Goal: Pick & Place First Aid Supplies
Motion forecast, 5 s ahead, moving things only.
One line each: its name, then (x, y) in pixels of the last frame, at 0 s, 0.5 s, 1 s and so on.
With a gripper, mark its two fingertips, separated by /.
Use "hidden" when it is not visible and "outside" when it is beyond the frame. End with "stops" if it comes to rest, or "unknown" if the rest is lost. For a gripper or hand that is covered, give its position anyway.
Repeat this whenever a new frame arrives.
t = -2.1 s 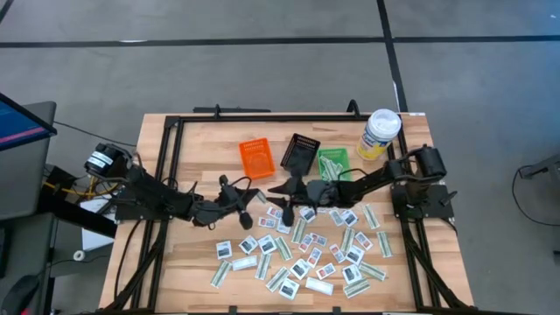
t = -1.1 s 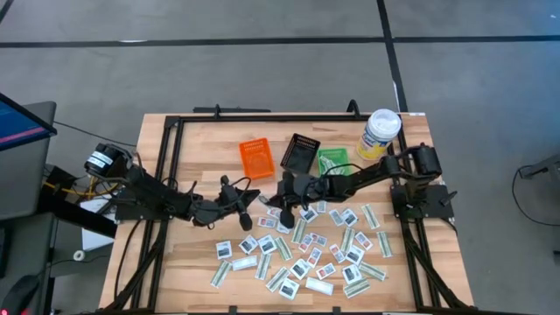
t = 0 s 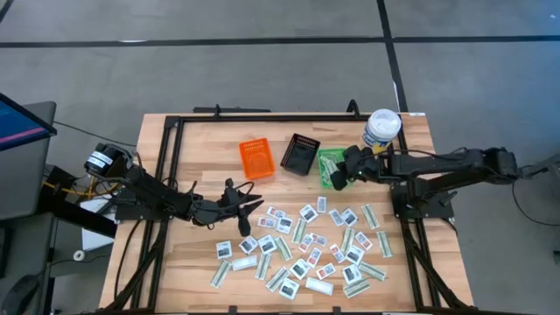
wrapped adhesive bandage: (370, 216) (370, 216) (370, 216) (370, 216) (370, 217) (369, 217) hidden hidden (335, 164) stops
robot's right gripper: (336, 165)/(336, 165) (331, 174)/(336, 170) (342, 208)/(346, 203) (367, 212)/(374, 208) (366, 215)/(372, 210) (358, 207)/(358, 207) (338, 172)/(338, 171) (338, 161)/(342, 158) (314, 189)/(318, 181) (298, 224)/(300, 215) (299, 222)/(300, 217)

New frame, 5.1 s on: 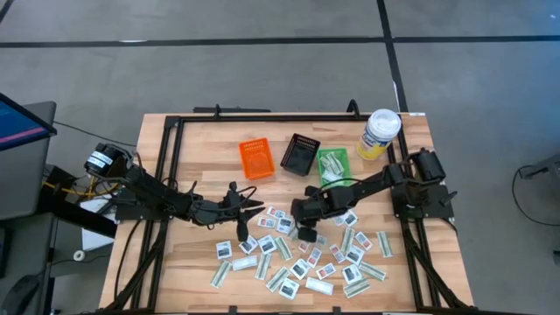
wrapped adhesive bandage: (297, 229) (292, 227) (292, 227) (293, 226) hidden hidden hidden hidden hidden (330, 166) (330, 166)
robot's left gripper: (264, 204)/(265, 208) (264, 204)/(265, 208) (264, 204)/(265, 208) (264, 204)/(265, 208) (264, 204)/(265, 208) (264, 204)/(265, 208) (264, 204)/(265, 208) (265, 210)/(266, 215) (258, 233)/(259, 241) (226, 256)/(228, 264) (220, 262)/(222, 268)
robot's right gripper: (299, 220)/(300, 217) (298, 220)/(298, 219) (295, 225)/(295, 216) (295, 225)/(295, 217) (297, 219)/(297, 219) (314, 182)/(314, 182) (339, 165)/(339, 164) (329, 176)/(333, 169) (317, 201)/(319, 192) (320, 219)/(320, 209) (322, 218)/(321, 209)

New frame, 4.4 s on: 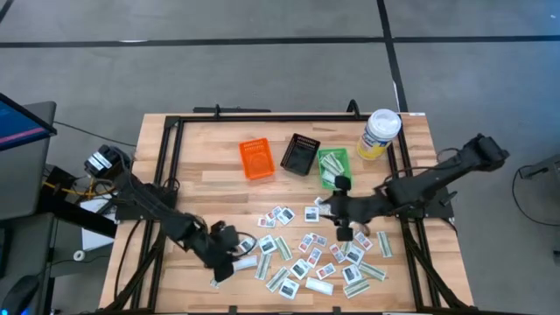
wrapped adhesive bandage: (220, 274) (221, 273) (222, 271) (227, 265) (229, 262) (233, 260) (238, 251) (251, 230) (261, 221) (262, 221) hidden
black-and-white square packet: hidden hidden (224, 249) hidden hidden hidden hidden (250, 221) (259, 215) (261, 216) (266, 220)
robot's left gripper: (235, 252)/(237, 260) (220, 262)/(223, 269) (224, 263)/(224, 263) (230, 259)/(230, 259) (231, 257)/(232, 260) (232, 254)/(232, 258) (241, 243)/(241, 243) (258, 218)/(258, 218) (264, 212)/(264, 212) (266, 214)/(266, 214) (267, 222)/(268, 224)
robot's right gripper: (320, 214)/(320, 204) (322, 218)/(321, 209) (322, 218)/(321, 209) (320, 214)/(319, 205) (305, 220)/(304, 211) (304, 222)/(303, 214) (302, 218)/(302, 210) (271, 221)/(271, 213) (262, 222)/(263, 216) (264, 219)/(265, 216) (272, 225)/(272, 225)

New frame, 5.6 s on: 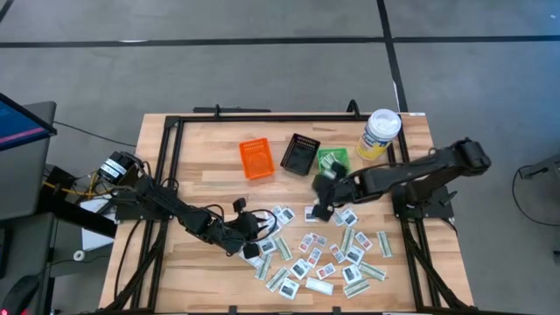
black-and-white square packet: (267, 244) (267, 244) (267, 244) (267, 244) (267, 244) (267, 243) (267, 236) (269, 231) (270, 232) (272, 222) (279, 197)
robot's left gripper: (267, 221)/(268, 225) (267, 222)/(268, 227) (267, 222)/(268, 227) (267, 227)/(268, 232) (264, 235)/(265, 242) (262, 238)/(263, 243) (265, 232)/(265, 233) (267, 230)/(267, 230) (267, 229)/(267, 229) (268, 223)/(268, 224) (268, 222)/(269, 225)
robot's right gripper: (315, 189)/(315, 189) (335, 172)/(335, 172) (335, 175)/(337, 172) (321, 174)/(324, 168) (293, 216)/(294, 210) (290, 232)/(290, 226) (274, 239)/(274, 233) (271, 235)/(272, 230) (274, 239)/(274, 234) (272, 229)/(272, 228) (277, 209)/(277, 209)

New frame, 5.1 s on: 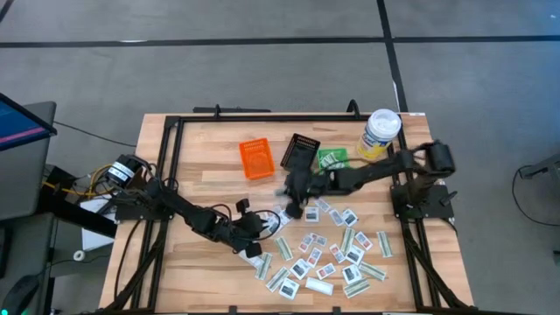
black-and-white square packet: (273, 226) (273, 226) (273, 226) (273, 226) (273, 226) (274, 224) (279, 210) (286, 192) (292, 174) (295, 160) (296, 161)
black-and-white square packet: (281, 192) (287, 180) (294, 167) (297, 159) (297, 159) (297, 159) (297, 159) (297, 159) (297, 159) hidden hidden
robot's left gripper: (268, 222)/(269, 226) (268, 222)/(269, 227) (268, 225)/(269, 229) (269, 217)/(271, 225) (269, 220)/(270, 221) (272, 220)/(272, 220) (274, 215)/(274, 215) (276, 217)/(276, 217) (275, 212)/(277, 219) stops
robot's right gripper: (282, 193)/(282, 192) (300, 153)/(301, 152) (297, 157)/(300, 153) (293, 194)/(294, 188) (288, 223)/(289, 217) (279, 223)/(281, 218) (276, 223)/(277, 218) (278, 219)/(278, 219) (290, 174)/(290, 174) (297, 157)/(299, 155) (293, 162)/(296, 156)

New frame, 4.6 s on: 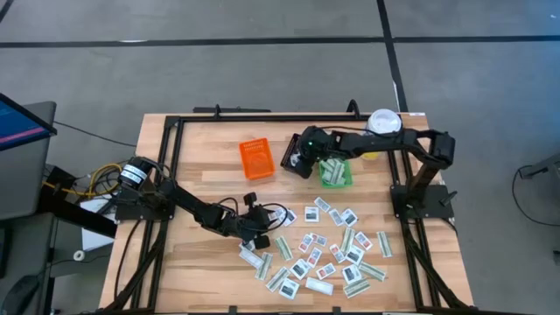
black-and-white square packet: (288, 218) (288, 218) (288, 218) (288, 218) (289, 214) (291, 209) hidden (294, 158) (298, 160) stops
robot's right gripper: (297, 158)/(299, 155) (291, 168)/(294, 161) (288, 213)/(289, 203) (286, 220)/(287, 212) (289, 217)/(289, 216) (293, 190)/(294, 190) (298, 158)/(299, 157) (296, 160)/(299, 154) (299, 179)/(302, 171) (304, 215)/(307, 208) (311, 221)/(314, 215)

